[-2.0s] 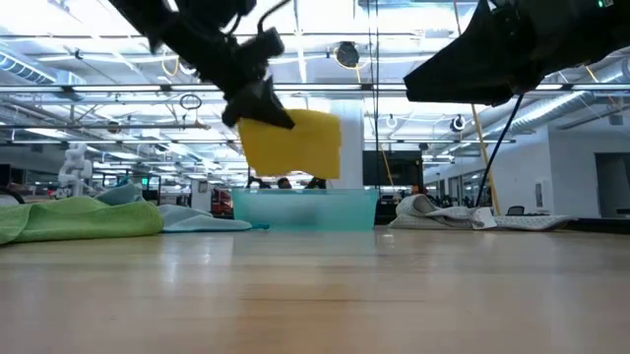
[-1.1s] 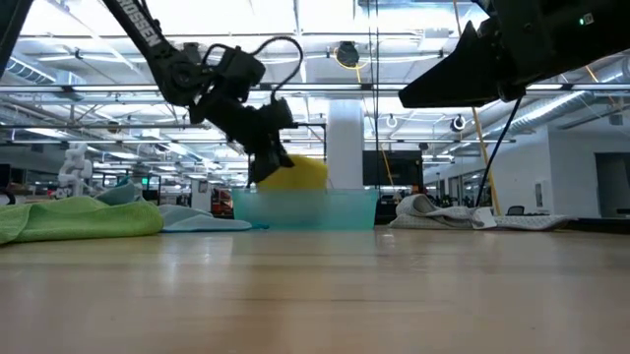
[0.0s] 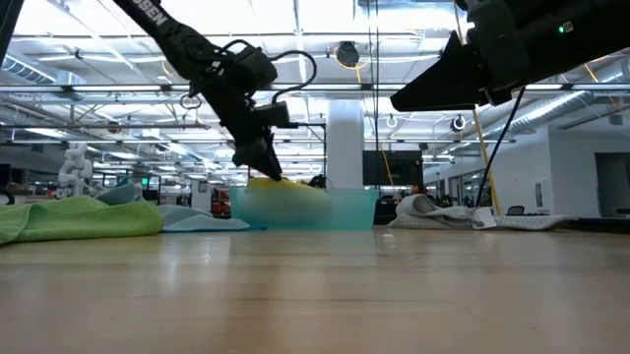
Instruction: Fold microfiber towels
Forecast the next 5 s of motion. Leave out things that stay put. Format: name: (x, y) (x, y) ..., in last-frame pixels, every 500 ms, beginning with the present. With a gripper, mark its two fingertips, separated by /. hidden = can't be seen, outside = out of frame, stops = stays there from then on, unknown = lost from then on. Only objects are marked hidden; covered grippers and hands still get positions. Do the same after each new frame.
robot's left gripper: (281, 174)/(280, 180) (298, 151)/(301, 151) (295, 197)/(298, 200) (277, 203)/(279, 206) (270, 195)/(272, 200) (268, 127)/(269, 128) (256, 126)/(251, 126) (257, 96)/(251, 89) (285, 66)/(278, 43) (293, 70)/(290, 41) (302, 79)/(299, 58)
robot's right gripper: (389, 102)/(397, 106) (391, 102)/(398, 106) (397, 113)/(403, 116) (402, 123)/(408, 124) (402, 123)/(408, 126) (404, 125)/(408, 130) (408, 123)/(410, 135) (476, 104)/(475, 129) outside outside (556, 176)/(555, 172)

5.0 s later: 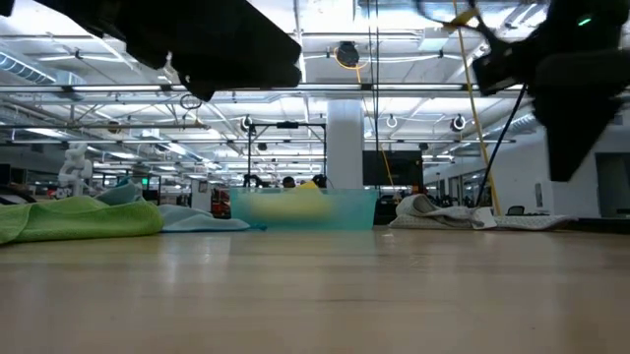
robot's left gripper: (302, 79)/(299, 58) (327, 103)/(325, 95) (343, 125)/(339, 119) (339, 145)/(336, 143) (340, 145)/(336, 145) (340, 146)/(336, 146) (340, 147)/(336, 146) (340, 147)/(336, 146) (339, 151)/(336, 150) (333, 163)/(330, 165) (331, 166)/(327, 168)
robot's right gripper: (556, 176)/(555, 172) (532, 182)/(531, 180) outside outside outside outside outside outside (583, 186)/(572, 191) outside outside

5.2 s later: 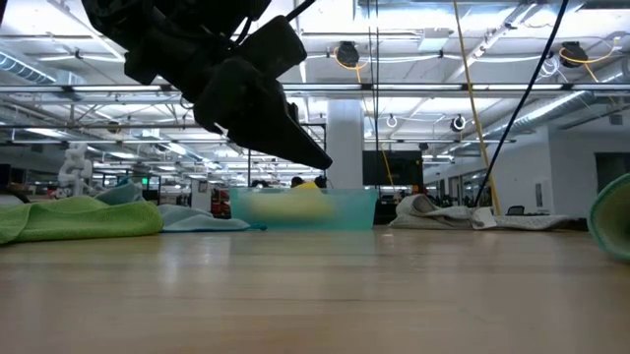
pale green towel with teal trim: (613, 217) (613, 217) (608, 211) (563, 135) (520, 143) (512, 146) (512, 146) (487, 146) (414, 135) (325, 126) (346, 142)
robot's left gripper: (330, 167)/(327, 167) (330, 167)/(328, 166) (348, 140)/(348, 136) (347, 141)/(348, 137) (348, 148)/(351, 140) (377, 216)/(390, 214) (417, 249)/(434, 246) (363, 189)/(364, 189) outside outside outside

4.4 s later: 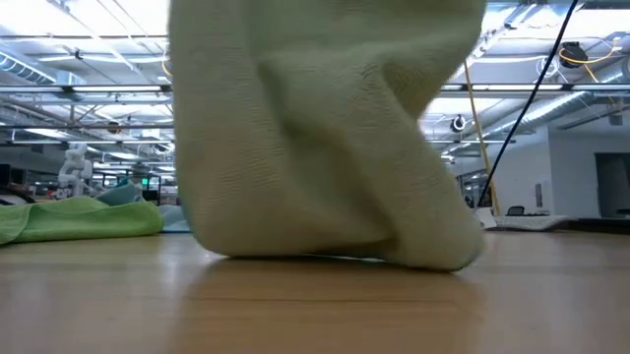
pale green towel with teal trim: (321, 123) (342, 139) (362, 154) (352, 126) (372, 100) (425, 169) (406, 191) (400, 189) (408, 195) (402, 198) (394, 195)
robot's left gripper: outside outside (255, 30)/(255, 30) outside outside (290, 85)/(290, 85) (310, 94)/(310, 94) (294, 91)/(293, 90) (303, 107)/(303, 106) (317, 107)/(317, 107) (310, 110)/(310, 109)
robot's right gripper: outside outside outside outside outside (457, 9)/(457, 8) (477, 83)/(477, 83) (481, 118)/(481, 118) (480, 105)/(480, 105) (472, 129)/(472, 129) (456, 114)/(456, 114)

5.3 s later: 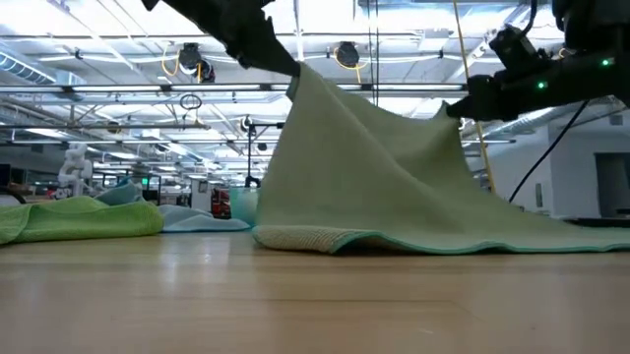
pale green towel with teal trim: (387, 187) (379, 204) (382, 208) (386, 212) (389, 216) (389, 210) (390, 204) (391, 198) (396, 197) (402, 203) (406, 206)
robot's left gripper: (302, 75)/(302, 75) (297, 110)/(297, 109) (294, 146)/(294, 145) (294, 149)/(293, 149) (296, 146)/(296, 145) (300, 145)/(300, 145) (309, 104)/(310, 104) (299, 122)/(299, 122) (295, 113)/(295, 112) (295, 141)/(295, 141) (295, 143)/(294, 142)
robot's right gripper: (445, 110)/(446, 110) (451, 157)/(451, 157) (460, 183)/(460, 183) (469, 194)/(469, 194) (476, 198)/(475, 198) (449, 148)/(449, 148) (453, 128)/(453, 128) (480, 158)/(480, 158) (504, 176)/(504, 176) (507, 179)/(507, 180) (521, 192)/(521, 192)

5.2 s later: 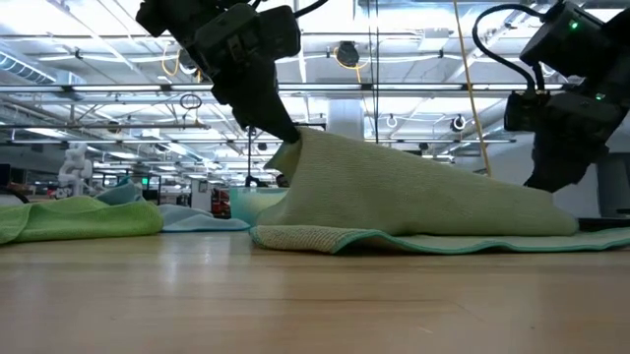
pale green towel with teal trim: (406, 207) (425, 229) (425, 230) (425, 231) (425, 231) (425, 231) (429, 229) (426, 232) stops
robot's left gripper: (295, 142)/(295, 142) (303, 127)/(303, 125) (251, 158)/(250, 156) (227, 203)/(227, 201) (218, 217)/(217, 215) (229, 234)/(228, 233) (276, 248)/(275, 247) (306, 193)/(307, 192) (263, 178)/(263, 177) (253, 170)/(254, 170) (283, 195)/(284, 195)
robot's right gripper: (527, 196)/(527, 197) (529, 195)/(529, 199) (524, 170)/(523, 184) (501, 147)/(497, 163) (447, 141)/(441, 157) (383, 180)/(383, 183) (386, 227)/(386, 227) (385, 232)/(385, 232) (389, 230)/(389, 230) (398, 162)/(398, 162) (398, 151)/(398, 151)

